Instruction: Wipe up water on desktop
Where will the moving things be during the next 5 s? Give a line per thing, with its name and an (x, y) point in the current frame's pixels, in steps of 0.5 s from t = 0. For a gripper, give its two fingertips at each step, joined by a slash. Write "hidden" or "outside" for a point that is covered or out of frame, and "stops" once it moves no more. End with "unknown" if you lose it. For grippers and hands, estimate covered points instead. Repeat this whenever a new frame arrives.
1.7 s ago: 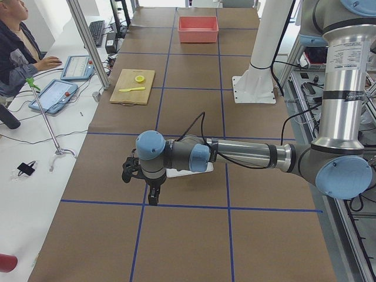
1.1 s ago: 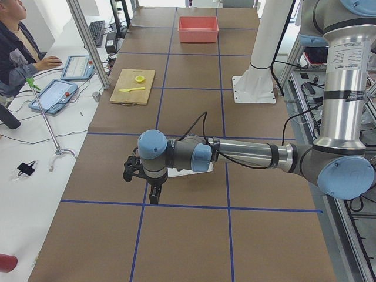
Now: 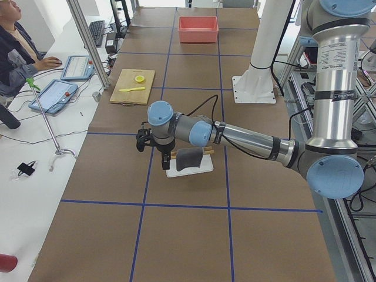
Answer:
dark grey cloth: (189, 159) (189, 159) (189, 159) (189, 159) (189, 158) (182, 137) (174, 116) (167, 95) (168, 73) (170, 59) (174, 55)
robot's left gripper: (167, 168)/(168, 150) (180, 161)/(178, 144) (189, 163)/(186, 147) (192, 161)/(189, 149) (191, 156)/(190, 154) (190, 151)/(190, 150) (180, 123)/(180, 123) (165, 83)/(165, 82) (166, 59)/(166, 59) (170, 48)/(169, 48) (172, 44)/(171, 44)
robot's right gripper: (191, 7)/(190, 3) (192, 10)/(190, 6) (193, 12)/(190, 8) (193, 12)/(190, 9) (193, 13)/(190, 9) (192, 13)/(189, 9) (185, 14)/(182, 10) (180, 21)/(176, 17) (182, 32)/(176, 27) (188, 45)/(180, 39) (194, 51)/(186, 45)

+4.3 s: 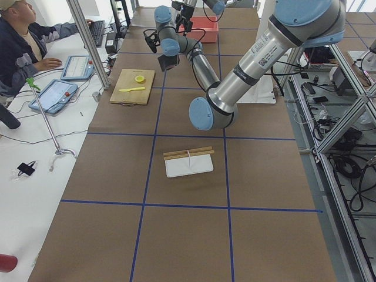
dark grey cloth: (169, 62) (172, 57) (175, 52) (177, 51) (179, 51) (182, 49) (184, 49) (184, 49) (185, 51) (190, 58) (200, 69)
robot's left gripper: (169, 52)/(168, 51) (170, 46)/(170, 46) (174, 43)/(174, 42) (176, 43)/(176, 43) (176, 42)/(176, 42) (180, 39)/(180, 39) (182, 39)/(182, 39) (182, 39)/(182, 39) (180, 40)/(179, 38) (167, 52)/(159, 41) (151, 83)/(144, 71)
robot's right gripper: (185, 40)/(178, 35) (192, 49)/(184, 43) (194, 51)/(186, 45) (194, 47)/(186, 40) (194, 45)/(186, 39) (193, 47)/(185, 41) (191, 48)/(185, 43) (188, 47)/(186, 45) (188, 47)/(188, 46) (191, 57)/(191, 56) (200, 70)/(200, 70)

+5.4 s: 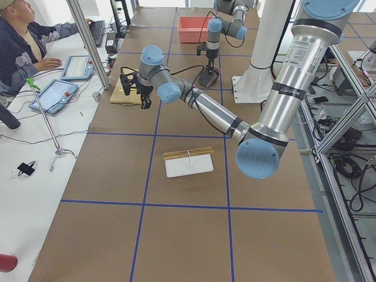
dark grey cloth: (208, 77) (210, 79) (212, 81) (215, 83) (210, 71) (207, 66) (209, 71) (207, 69) (204, 63) (198, 42) (198, 31)
robot's left gripper: (143, 107)/(139, 94) (140, 122)/(138, 108) (142, 142)/(142, 127) (144, 156)/(147, 139) (146, 160)/(149, 143) (146, 160)/(148, 143) (146, 159)/(148, 142) (146, 160)/(148, 142) (146, 159)/(148, 141) (145, 158)/(147, 141) (144, 162)/(148, 144)
robot's right gripper: (210, 74)/(210, 74) (209, 57)/(209, 57) (212, 56)/(212, 55) (216, 79)/(216, 79) (212, 75)/(212, 75) (208, 57)/(208, 57) (211, 69)/(211, 69) (210, 80)/(211, 80) (205, 60)/(205, 60) (199, 36)/(199, 36) (198, 16)/(198, 15)

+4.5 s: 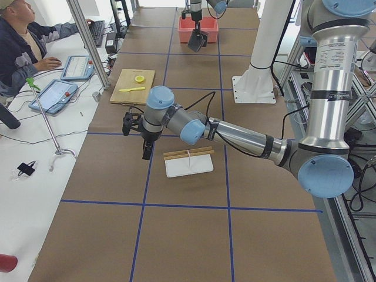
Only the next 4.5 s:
dark grey cloth: (197, 41) (199, 31) (200, 21) (200, 19) (201, 26) stops
robot's left gripper: (145, 159)/(148, 141) (144, 162)/(148, 144) (144, 162)/(148, 144) (145, 163)/(149, 145) (148, 166)/(152, 149) (155, 179)/(160, 161) (165, 190)/(170, 170) (170, 199)/(176, 178) stops
robot's right gripper: (198, 34)/(198, 34) (199, 15)/(199, 14) (202, 12)/(202, 12) (201, 15)/(201, 15) (200, 17)/(198, 14) (196, 8)/(194, 4) (196, 5)/(194, 0) (195, 3)/outside stops

